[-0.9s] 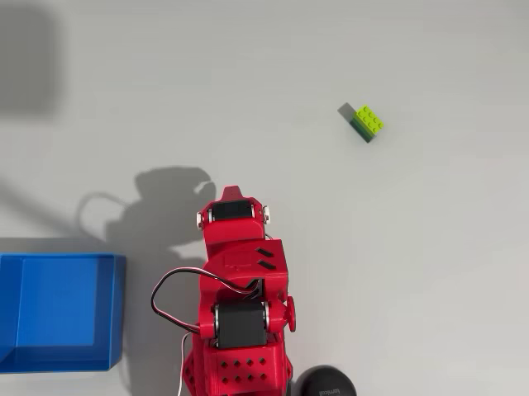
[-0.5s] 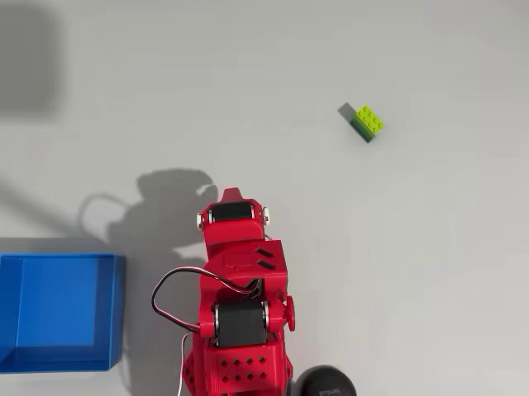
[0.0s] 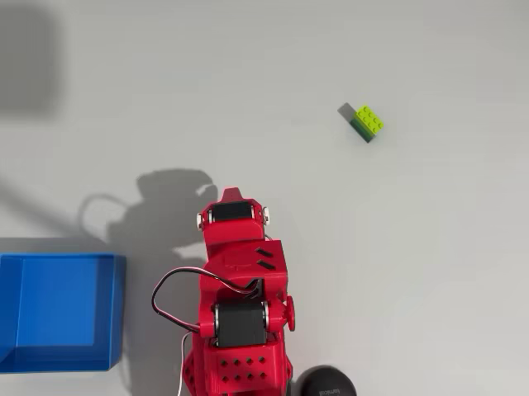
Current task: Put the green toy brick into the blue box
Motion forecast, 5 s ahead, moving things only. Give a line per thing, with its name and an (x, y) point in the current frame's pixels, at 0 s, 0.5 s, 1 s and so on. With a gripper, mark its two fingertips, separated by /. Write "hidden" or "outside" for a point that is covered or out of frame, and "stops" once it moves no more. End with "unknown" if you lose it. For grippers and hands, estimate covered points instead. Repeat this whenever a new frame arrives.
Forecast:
red robot gripper: (232, 193)/(233, 203) (233, 182)/(234, 193) (250, 162)/(249, 178) (309, 131)/(301, 160) (369, 114)/(354, 148) (376, 114)/(358, 146) (375, 111)/(358, 139) (373, 113)/(359, 135) (371, 116)/(360, 132) (355, 114)/(345, 130) (260, 101)/(256, 118)

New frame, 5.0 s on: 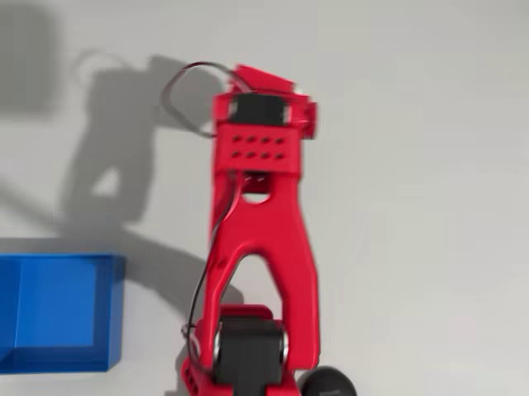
green toy brick: hidden hidden hidden (42, 260) (55, 276) (63, 285) (61, 288) (58, 291) stops
red robot gripper: (260, 101)/(256, 118) (116, 148)/(120, 163) (66, 206)/(74, 221) (35, 254)/(46, 268) (27, 265)/(45, 284) (45, 248)/(66, 269) (102, 195)/(117, 215) (160, 142)/(167, 160) (209, 130)/(211, 146) (222, 169)/(224, 181) (231, 185)/(231, 196)

